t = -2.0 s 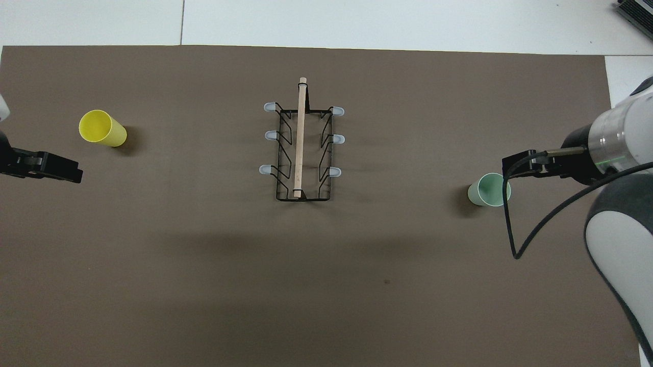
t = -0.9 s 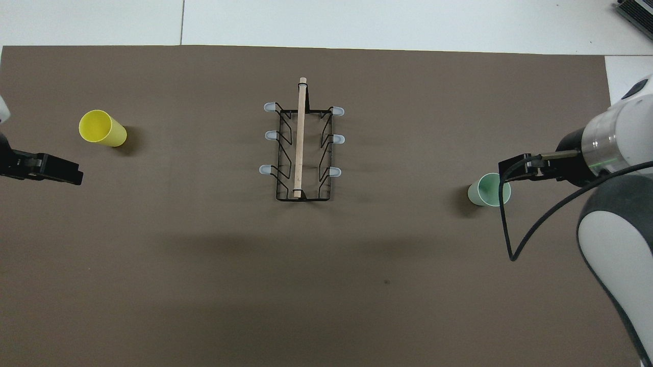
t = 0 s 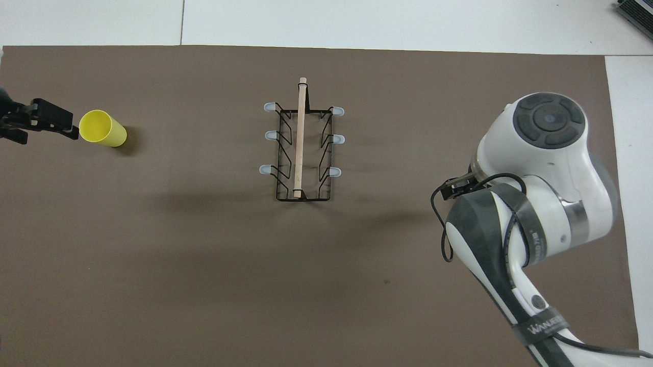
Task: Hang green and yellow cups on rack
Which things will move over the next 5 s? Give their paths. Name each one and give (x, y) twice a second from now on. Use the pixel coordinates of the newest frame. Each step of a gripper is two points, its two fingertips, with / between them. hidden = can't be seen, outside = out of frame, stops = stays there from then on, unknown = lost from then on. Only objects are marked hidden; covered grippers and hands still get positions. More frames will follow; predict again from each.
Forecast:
yellow cup: (102, 128) (102, 128) (102, 128) (102, 128) (102, 128) (102, 128) (102, 128) (103, 128) (107, 125) (111, 122) (125, 113)
robot's left gripper: (73, 133)/(24, 138) (80, 119)/(41, 140) (83, 108)/(57, 140) (62, 105)/(47, 143) (51, 100)/(47, 139) (45, 102)/(53, 138) (79, 122)/(87, 155) (91, 123)/(105, 153) (101, 120)/(118, 148) (115, 114)/(133, 143) (125, 102)/(137, 123)
robot's right gripper: (499, 179)/(456, 192) (498, 170)/(461, 193) (493, 167)/(461, 195) (502, 167)/(481, 204) (492, 162)/(479, 200) (470, 152)/(466, 188) (466, 154)/(463, 190) (470, 161)/(467, 197) (475, 170)/(471, 205) (478, 178)/(475, 213) (495, 173)/(491, 209)

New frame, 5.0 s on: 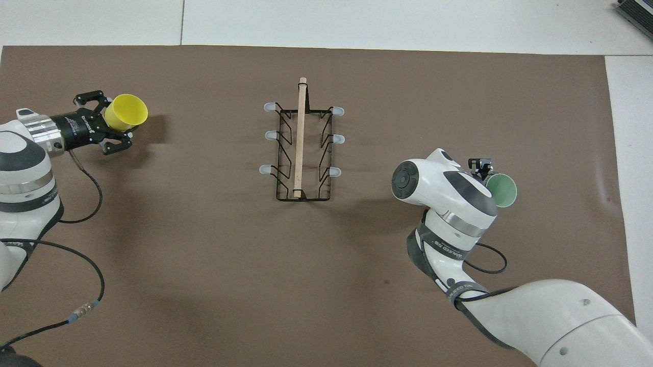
yellow cup: (126, 113) (124, 98) (140, 99) (192, 111) (231, 129) (247, 153) (256, 165) hidden (270, 171) stops
pale green cup: (497, 191) (500, 194) (505, 194) hidden hidden (380, 133) (371, 126) (343, 141) (332, 163) (327, 164) (323, 152)
robot's left gripper: (125, 102)/(137, 123) (122, 84)/(133, 108) (135, 78)/(137, 106) (187, 90)/(180, 116) (229, 108)/(214, 130) (250, 139)/(233, 159) (262, 147)/(242, 166) (270, 144)/(238, 171) (244, 135)/(207, 156) (208, 130)/(168, 145) (158, 134)/(114, 141)
robot's right gripper: (495, 173)/(491, 209) (495, 178)/(492, 208) (501, 177)/(497, 203) (472, 174)/(462, 199) (443, 167)/(428, 193) (410, 139)/(390, 164) (371, 115)/(351, 140) (344, 125)/(321, 149) (337, 151)/(314, 174) (327, 156)/(307, 179) (324, 135)/(302, 159)

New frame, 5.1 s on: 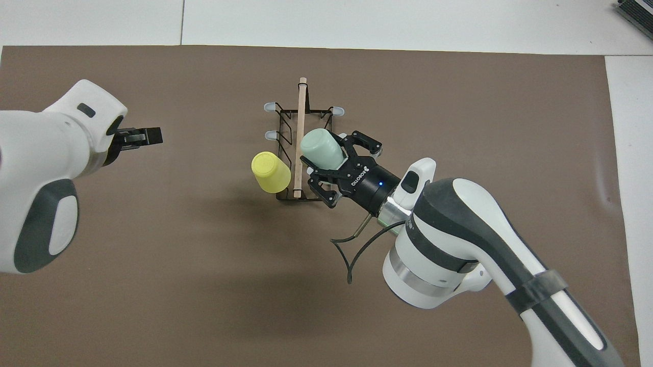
pale green cup: (322, 149) (322, 148) (320, 161) (324, 168) (325, 171) (326, 174) stops
robot's left gripper: (151, 135)/(106, 140) (99, 137)/(52, 137) (59, 147)/(11, 144) (47, 155)/outside (52, 158)/(5, 154) (67, 165)/(18, 161) (67, 165)/(17, 163) (67, 166)/(13, 162) stops
robot's right gripper: (324, 135)/(302, 158) (323, 133)/(302, 155) (322, 149)/(301, 170) (325, 156)/(305, 177) (325, 156)/(306, 178) (326, 159)/(307, 181) (330, 152)/(302, 181) (329, 135)/(301, 168) (353, 112)/(335, 154) (403, 129)/(399, 175) (451, 174)/(452, 221)

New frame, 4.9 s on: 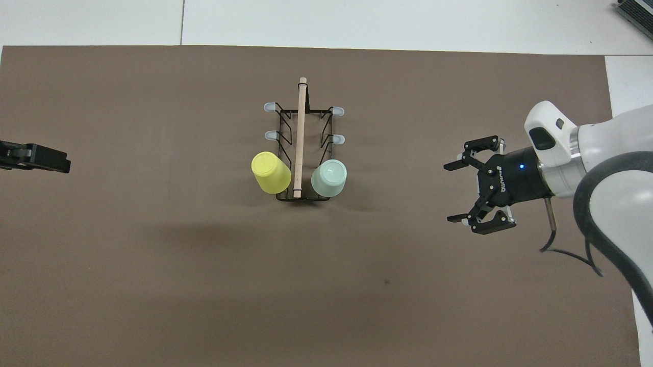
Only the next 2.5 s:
robot's right gripper: (448, 171)/(450, 218) (464, 186)/(448, 223) (512, 181)/(479, 206) (521, 177)/(483, 197) (547, 171)/(499, 173) (545, 173)/(496, 172)

